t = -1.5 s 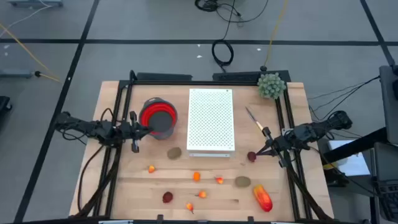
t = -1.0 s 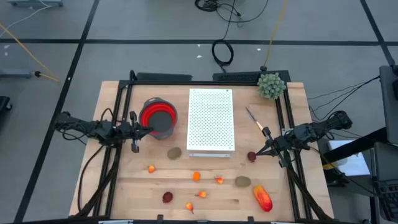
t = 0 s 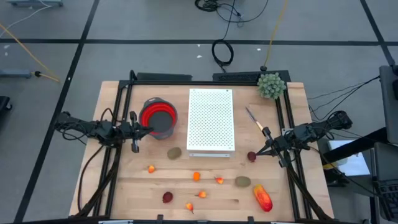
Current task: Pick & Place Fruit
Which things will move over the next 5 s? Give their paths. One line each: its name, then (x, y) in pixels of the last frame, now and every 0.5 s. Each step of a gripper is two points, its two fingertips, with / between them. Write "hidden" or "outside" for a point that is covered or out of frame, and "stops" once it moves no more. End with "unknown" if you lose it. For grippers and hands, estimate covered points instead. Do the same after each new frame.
robot's left gripper: (154, 129)/(154, 130) (154, 129)/(154, 130) (154, 129)/(154, 130) (154, 129)/(154, 130) (154, 129)/(154, 130) (147, 121)/(147, 122) (148, 112)/(149, 113) (149, 107)/(150, 107) (156, 110)/(157, 111) (153, 118)/(153, 118) (148, 122)/(148, 122)
robot's right gripper: (257, 155)/(257, 155) (257, 155)/(257, 155) (257, 155)/(257, 155) (257, 155)/(257, 155) (257, 155)/(257, 155) (257, 155)/(257, 155) (257, 154)/(257, 154) (258, 154)/(258, 154) (258, 154)/(258, 154) (254, 147)/(254, 147) (254, 146)/(254, 146)

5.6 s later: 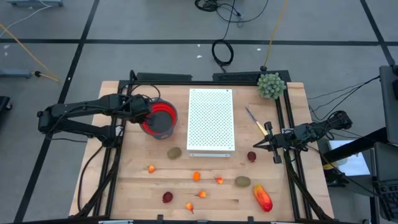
red and gray colander: (158, 118) (158, 118) (158, 118) (158, 118) (158, 118) (158, 118) (161, 119) (160, 111) (165, 104) (173, 99) (179, 101)
robot's left gripper: (142, 117)/(143, 118) (136, 115)/(143, 116) (133, 123)/(144, 123) (134, 122)/(145, 122) (137, 127)/(148, 126) (142, 123)/(145, 123) (143, 120)/(144, 120) (143, 109)/(143, 109) (140, 96)/(141, 96) (158, 91)/(158, 91) (167, 99)/(167, 99)

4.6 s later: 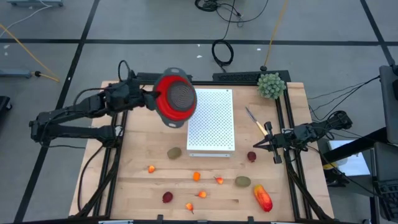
red and gray colander: (175, 98) (180, 102) (184, 106) (191, 105) (202, 101) (211, 98) (213, 97) (210, 98) (207, 99) (207, 98) (212, 99)
robot's left gripper: (162, 92)/(162, 92) (167, 99)/(167, 100) (171, 102)/(171, 102) (178, 104)/(178, 104) (187, 98)/(187, 98) (198, 93)/(198, 93) (197, 93)/(197, 93) (194, 93)/(194, 93) (193, 91)/(193, 91) (191, 91)/(191, 91) (198, 94)/(198, 94)

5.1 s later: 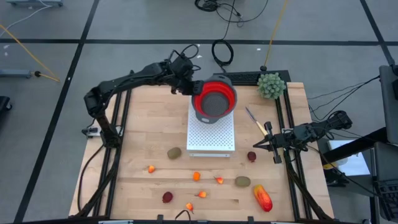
robot's left gripper: (199, 94)/(199, 94) (195, 94)/(195, 94) (196, 94)/(196, 94) (196, 95)/(197, 95) (196, 94)/(197, 95) (192, 92)/(198, 93) (190, 88)/(198, 90) (186, 82)/(195, 84) (172, 92)/(181, 96) (161, 109)/(170, 118) (160, 123)/(167, 134)

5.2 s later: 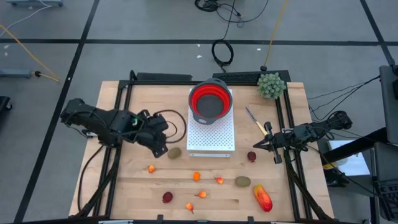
robot's left gripper: (161, 127)/(167, 138) (162, 139)/(169, 151) (165, 150)/(170, 162) (162, 155)/(167, 166) (161, 150)/(166, 161) (167, 146)/(170, 157) (166, 143)/(169, 153) (169, 139)/(173, 152) (171, 140)/(176, 154) (171, 142)/(175, 155) (173, 144)/(176, 155)

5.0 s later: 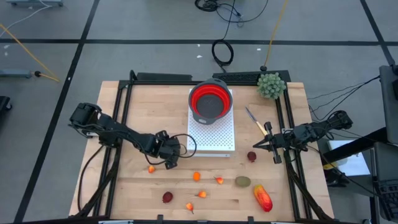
brown kiwi: hidden hidden (169, 148) (164, 136) (174, 142) (177, 162) (179, 149) (181, 127) (191, 120) (207, 110) (212, 95)
robot's left gripper: (173, 144)/(176, 155) (172, 147)/(174, 154) (164, 141)/(167, 148) (163, 135)/(166, 141) (176, 140)/(177, 148) (181, 158)/(178, 168) (182, 153)/(180, 163) (183, 121)/(185, 126) (189, 117)/(193, 124) (206, 106)/(212, 114) (210, 90)/(215, 97)

